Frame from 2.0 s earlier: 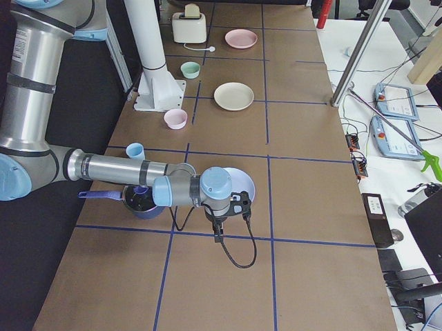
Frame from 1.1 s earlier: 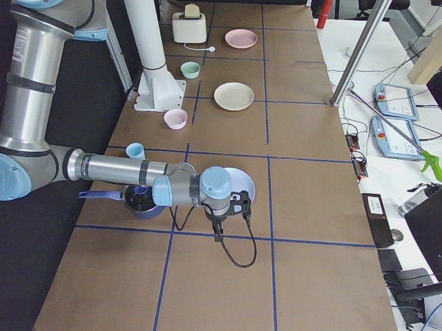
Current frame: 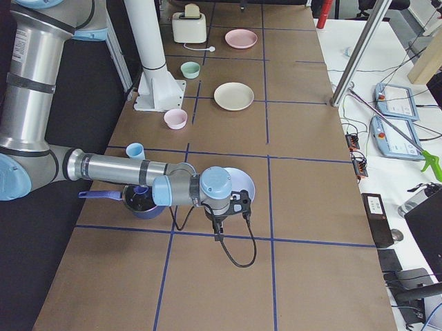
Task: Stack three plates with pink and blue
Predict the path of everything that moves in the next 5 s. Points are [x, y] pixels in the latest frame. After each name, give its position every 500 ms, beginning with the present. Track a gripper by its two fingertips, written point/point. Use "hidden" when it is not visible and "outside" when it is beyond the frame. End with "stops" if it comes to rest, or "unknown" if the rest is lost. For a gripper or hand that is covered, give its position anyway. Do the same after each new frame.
pink plate: [241, 39] [241, 39] [241, 39] [240, 40] [240, 42] [242, 56] [242, 71] [237, 86] [235, 92] [234, 94] [234, 96]
robot's left gripper: [240, 15]/[238, 20] [237, 30]/[236, 33] [235, 36]/[235, 39] [235, 39]/[235, 41] [235, 40]/[235, 40] [241, 44]/[241, 44] [237, 69]/[237, 69] [232, 83]/[232, 83] [229, 86]/[229, 86] [231, 84]/[232, 85] [246, 61]/[246, 65]

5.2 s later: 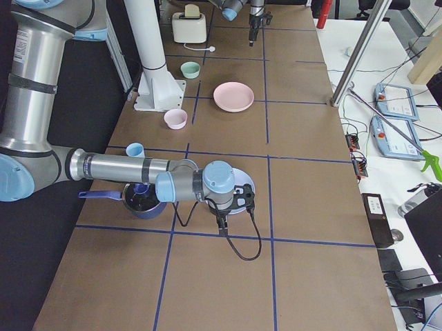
blue plate: [229, 191] [229, 191] [229, 191] [229, 191] [229, 191] [228, 189] [227, 186] [229, 175] [246, 134] [251, 110] [243, 104]
robot's left gripper: [251, 46]/[248, 51] [246, 12]/[242, 17] outside/[228, 2] stops
robot's right gripper: [220, 206]/[223, 229] [227, 198]/[229, 221] [234, 188]/[235, 210] [238, 192]/[237, 212] [231, 204]/[230, 223] [227, 206]/[226, 221] [225, 210]/[225, 214] [226, 199]/[226, 200] [246, 157]/[246, 158] [251, 117]/[251, 118] [239, 103]/[239, 104]

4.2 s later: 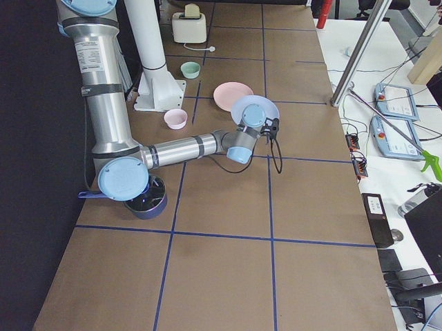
blue plate: [255, 114] [247, 107] [240, 101] [233, 95] stops
robot's right gripper: [251, 134]/[251, 135] [246, 106]/[246, 107] [233, 103]/[232, 104] [229, 105]/[228, 107] [241, 102]/[239, 113] [265, 118]/[266, 134] [260, 165]/[265, 185] [227, 210]/[231, 234] [218, 218]/[220, 242] stops

